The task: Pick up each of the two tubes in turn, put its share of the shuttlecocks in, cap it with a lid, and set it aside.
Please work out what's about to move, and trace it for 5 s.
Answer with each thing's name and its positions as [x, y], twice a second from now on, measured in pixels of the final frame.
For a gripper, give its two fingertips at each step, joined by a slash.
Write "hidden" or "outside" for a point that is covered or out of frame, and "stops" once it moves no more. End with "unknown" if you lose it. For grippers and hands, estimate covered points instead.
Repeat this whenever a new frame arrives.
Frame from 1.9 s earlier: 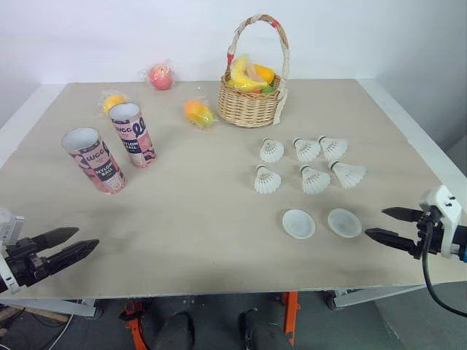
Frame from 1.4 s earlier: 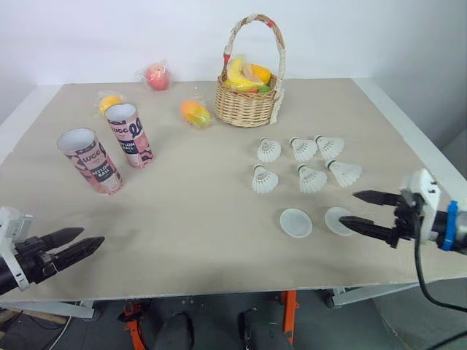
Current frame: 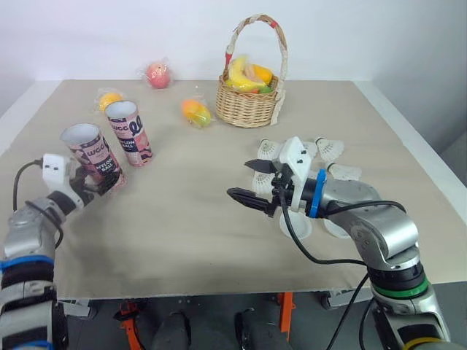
pink shuttlecock tube: [94, 158] [98, 155] [114, 174] [139, 198] [148, 198] [151, 200] [152, 201] [154, 202] [156, 203] [159, 202] [173, 194]
white shuttlecock: [266, 179] [266, 179] [265, 180] [262, 180] [263, 180] [263, 178] [244, 176] [212, 178] [198, 177] [201, 173] [190, 178]
left gripper: [88, 166]/[119, 174] [97, 161]/[125, 167] [111, 180]/[135, 191] [131, 205]/[144, 223] [136, 206]/[148, 225] [139, 208]/[151, 227] [140, 209]/[152, 227] [142, 209]/[154, 228] [144, 209]/[156, 228] [148, 207]/[160, 226] [164, 200]/[175, 220]
right gripper: [244, 163]/[226, 191] [250, 164]/[232, 191] [253, 170]/[234, 194] [257, 187]/[234, 203] [260, 177]/[236, 193] [261, 177]/[246, 185] [244, 182]/[239, 185] [216, 187]/[214, 191] [204, 185]/[202, 189] [207, 181]/[205, 185] [193, 180]/[193, 190]

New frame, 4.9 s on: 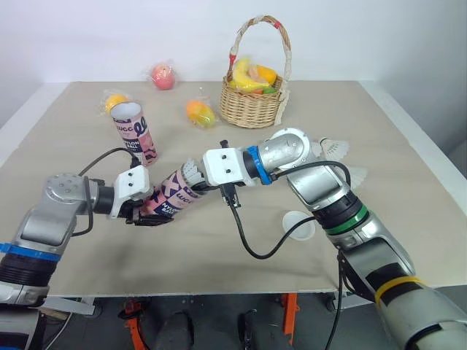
white shuttlecock: hidden hidden hidden [270, 149] [269, 149] [268, 149] hidden [244, 121] [225, 147] [206, 173] [194, 189]
right gripper: [193, 183]/[191, 188] [193, 166]/[201, 198] [225, 138]/[220, 167] [254, 131]/[238, 154] [266, 148]/[245, 162] [261, 150]/[242, 158] [262, 143]/[255, 147] [251, 127]/[246, 132] [248, 140]/[246, 153] [244, 153]/[246, 174] [253, 163]/[253, 186]

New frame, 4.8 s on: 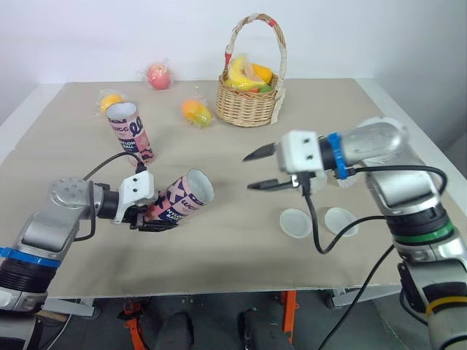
pink shuttlecock tube: [180, 198] [180, 198] [181, 198] [183, 198] [187, 196] [190, 195] [192, 195] [193, 193] [193, 195] [198, 191] [209, 177]
white shuttlecock: [313, 179] [313, 179] [313, 179] [304, 178] [261, 171] [225, 173] [207, 187] [209, 184] hidden hidden [220, 164]
left gripper: [168, 204]/[180, 225] [168, 204]/[180, 225] [169, 205]/[181, 226] [170, 204]/[182, 226] [175, 202]/[186, 224] [178, 200]/[189, 222] [180, 200]/[190, 222] [182, 198]/[193, 220] [184, 197]/[194, 219] [188, 193]/[199, 216] [202, 180]/[213, 205]
right gripper: [242, 160]/[247, 187] [268, 167]/[263, 185] [294, 173]/[279, 184] [302, 175]/[284, 180] [258, 175]/[250, 180] [222, 172]/[225, 188] [231, 160]/[240, 192] [229, 173]/[230, 177] [199, 185]/[201, 190] [224, 176]/[226, 180] [272, 164]/[272, 168]

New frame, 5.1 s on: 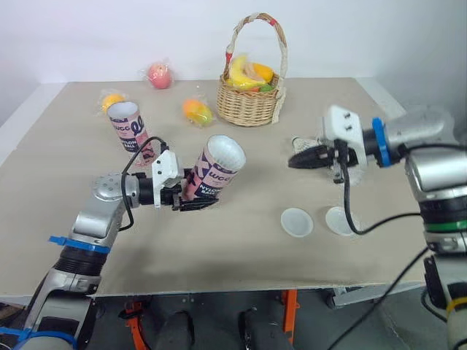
pink shuttlecock tube: [214, 171] [234, 185] [235, 191] [229, 196] [227, 198] [228, 198] [228, 198] [231, 199] [230, 199] [228, 198] [225, 197]
white shuttlecock: [223, 157] [239, 168] [237, 174] [230, 182] [228, 185] [228, 185] hidden hidden hidden hidden hidden
round white plastic lid: [297, 223] [297, 223] [297, 223] [294, 191] [270, 178] [233, 177] [228, 177] [234, 181] [232, 181] [229, 180] [226, 178]
left gripper: [208, 174]/[219, 200] [231, 190]/[245, 211] [231, 195]/[249, 214] [226, 200]/[244, 219] [224, 202]/[242, 222] [225, 202]/[243, 222] [225, 202]/[242, 222] [226, 202]/[243, 222] [226, 202]/[243, 222] [224, 201]/[241, 221] [222, 199]/[239, 219]
right gripper: [288, 160]/[287, 166] [292, 195]/[294, 220] [293, 206]/[293, 218] [289, 174]/[289, 180] [263, 161]/[263, 166] [222, 161]/[223, 167] [217, 161]/[219, 166] [222, 164]/[224, 170] [219, 163]/[227, 176] [216, 145]/[227, 173] [227, 152]/[231, 162]

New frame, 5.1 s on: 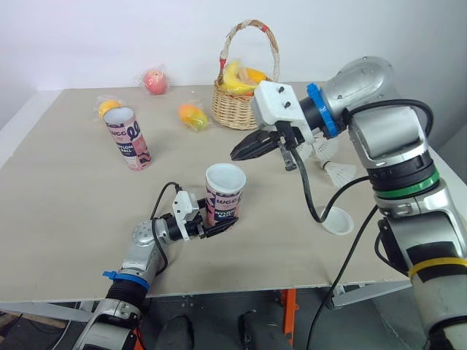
pink shuttlecock tube: [224, 197] [223, 197] [217, 201] [225, 198] [221, 196] [215, 194] [213, 194] [215, 192] [294, 154] [411, 121] [411, 155]
round white plastic lid: [225, 178] [223, 179] [218, 181] [225, 179] [221, 178] [215, 176] [213, 175] [215, 171] [304, 128] [436, 92] [433, 131]
left gripper: [221, 199]/[239, 218] [220, 200]/[238, 219] [217, 201]/[235, 219] [223, 200]/[241, 219] [209, 203]/[223, 230] [178, 210]/[187, 237] [157, 206]/[167, 233] [170, 185]/[181, 218] [201, 168]/[210, 203] [244, 159]/[253, 193] [246, 159]/[258, 189]
right gripper: [230, 155]/[232, 159] [219, 179]/[221, 184] [215, 180]/[217, 184] [263, 133]/[267, 165] [269, 189]/[266, 215] [242, 201]/[236, 227] [227, 192]/[218, 221] [220, 189]/[210, 213] [288, 151]/[274, 167] [400, 118]/[384, 126] [399, 154]/[380, 164]

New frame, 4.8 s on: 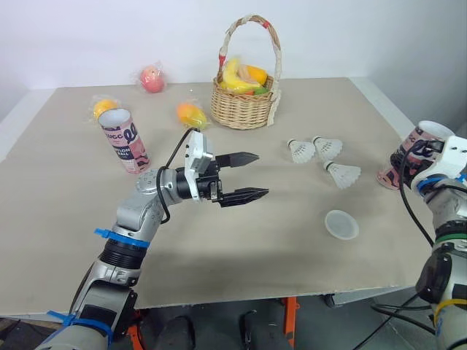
pink shuttlecock tube: [131, 136] [131, 136] [131, 136] [131, 136] [131, 136] [131, 136] [131, 136] [130, 134] [142, 129] [167, 171] [175, 191]
round white plastic lid: [436, 131] [428, 132] [420, 133] [433, 139] stops
left gripper: [259, 157]/[269, 190] [226, 163]/[241, 188] [193, 169]/[213, 186] [125, 175]/[153, 176] [115, 163]/[142, 163] [125, 152]/[153, 154] [126, 151]/[154, 152] [125, 148]/[153, 150] [135, 139]/[158, 144] [158, 175]/[168, 191] [164, 197]/[172, 216]
right gripper: [409, 149]/[391, 158] [384, 161]/[363, 172] [359, 172]/[336, 187] [260, 179]/[247, 203] [254, 184]/[239, 209] [258, 181]/[242, 207] [259, 170]/[241, 195] [259, 165]/[240, 188] [276, 167]/[255, 187] [289, 165]/[266, 178] [298, 158]/[277, 163]

